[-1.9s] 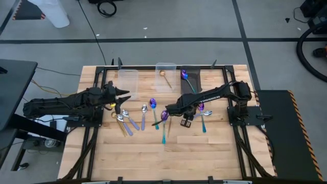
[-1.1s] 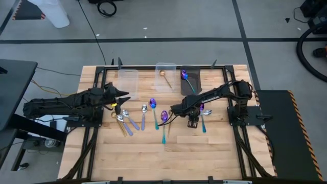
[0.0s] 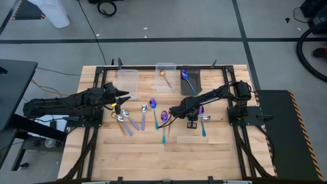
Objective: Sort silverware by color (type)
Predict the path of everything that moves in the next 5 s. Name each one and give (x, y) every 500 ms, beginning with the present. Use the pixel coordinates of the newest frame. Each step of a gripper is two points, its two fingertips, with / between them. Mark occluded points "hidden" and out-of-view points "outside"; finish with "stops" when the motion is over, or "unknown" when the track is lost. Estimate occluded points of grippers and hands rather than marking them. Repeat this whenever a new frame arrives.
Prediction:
silver spoon with lavender handle: (198, 117) (197, 116) (190, 112) (177, 113) (164, 113) (159, 115) (158, 116) stops
robot's left gripper: (129, 93)/(130, 96) (129, 94)/(130, 97) (132, 105)/(132, 110) (135, 112)/(134, 117) (139, 110)/(138, 114) (147, 108)/(146, 109) (151, 107)/(150, 108) (153, 106)/(152, 107) stops
robot's right gripper: (194, 117)/(195, 115) (192, 116)/(193, 114) (185, 114)/(186, 112) (171, 115)/(171, 113) (156, 111)/(157, 110) (155, 111)/(155, 111) (154, 113)/(155, 113) stops

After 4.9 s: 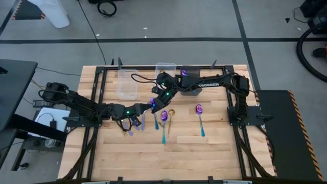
silver spoon with lavender handle: (156, 116) (156, 116) (152, 100) (148, 84) (142, 80) (135, 80) (130, 80) (128, 82) (127, 86) stops
robot's left gripper: (153, 106)/(153, 106) (153, 106)/(152, 106) (149, 97)/(150, 98) (144, 87)/(146, 88) (137, 86)/(138, 87) (132, 88)/(133, 89) (124, 87)/(126, 88) (123, 90)/(125, 91) (122, 91)/(125, 92) (124, 82)/(128, 85) (134, 95)/(136, 99)
robot's right gripper: (152, 113)/(153, 113) (155, 108)/(158, 108) (169, 86)/(172, 82) (176, 73)/(180, 69) (176, 86)/(179, 81) (176, 98)/(179, 93) (172, 104)/(175, 99) (170, 105)/(173, 100) (170, 106)/(173, 100) (170, 107)/(173, 101) (171, 111)/(174, 106)

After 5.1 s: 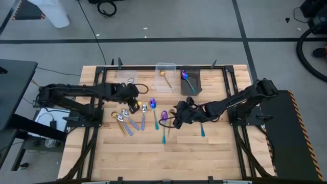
silver spoon with lavender handle: (144, 117) (144, 117) (144, 117) (143, 118) (140, 119) (139, 115) (136, 103) (131, 85) (128, 85) (127, 87) (127, 89)
robot's left gripper: (134, 97)/(137, 101) (137, 109)/(140, 112) (141, 114)/(144, 117) (141, 118)/(145, 121) (141, 120)/(142, 121) (142, 119)/(142, 120) (140, 108)/(140, 109) (129, 87)/(130, 88) (124, 85)/(125, 86) (122, 87)/(123, 88) (123, 89)/(125, 90)

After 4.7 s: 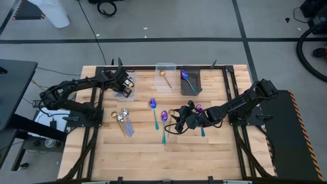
robot's left gripper: (122, 88)/(123, 89) (123, 87)/(126, 89) (129, 85)/(132, 88) (133, 104)/(135, 108) (126, 118)/(129, 121) (142, 119)/(144, 121) (149, 116)/(153, 118) (152, 115)/(156, 118) (153, 112)/(157, 115) (150, 114)/(153, 116) (147, 117)/(147, 117)
robot's right gripper: (171, 115)/(174, 110) (171, 116)/(174, 111) (171, 116)/(174, 111) (173, 116)/(176, 110) (173, 113)/(176, 108) (173, 114)/(176, 109) (173, 119)/(175, 113) (176, 122)/(177, 117) (180, 120)/(181, 114) stops

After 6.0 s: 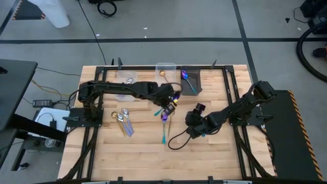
iridescent spoon: (168, 103) (180, 82) (186, 71) (190, 73) (193, 71) (196, 70) (197, 68) (197, 67) (197, 66) (197, 66) (194, 67)
robot's left gripper: (168, 103)/(168, 103) (182, 83)/(182, 83) (188, 70)/(188, 70) (189, 75)/(189, 75) (194, 72)/(194, 72) (200, 70)/(200, 70) (197, 72)/(197, 72) (198, 68)/(198, 68) (198, 66)/(198, 67) (198, 66)/(198, 67) (196, 65)/(196, 67)
robot's right gripper: (187, 117)/(189, 112) (187, 117)/(190, 112) (194, 115)/(197, 110) (194, 118)/(198, 113) (203, 108)/(207, 104) (203, 99)/(207, 95) (198, 90)/(203, 86) (194, 82)/(202, 78) (193, 75)/(199, 71) (195, 72)/(196, 72) (195, 72)/(195, 72)

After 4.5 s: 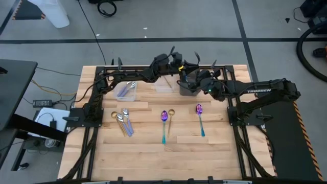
iridescent spoon: (197, 66) (194, 67) (192, 67) (191, 67) (191, 67) (193, 67) (190, 70) (187, 75) (186, 78) (186, 79) (188, 81)
robot's left gripper: (198, 66)/(198, 67) (196, 65)/(196, 67) (191, 60)/(192, 63) (189, 60)/(190, 64) (181, 58)/(183, 63) (178, 60)/(180, 64) (173, 68)/(175, 72) (166, 83)/(168, 88) (160, 86)/(161, 92) (157, 88)/(158, 93) (157, 89)/(158, 94)
robot's right gripper: (195, 72)/(196, 72) (195, 72)/(195, 72) (193, 73)/(193, 73) (193, 74)/(193, 74) (193, 75)/(193, 75) (194, 75)/(194, 75) (193, 76)/(193, 76) (188, 80)/(188, 80) (189, 83)/(189, 83) (190, 84)/(190, 84) (193, 86)/(193, 86)

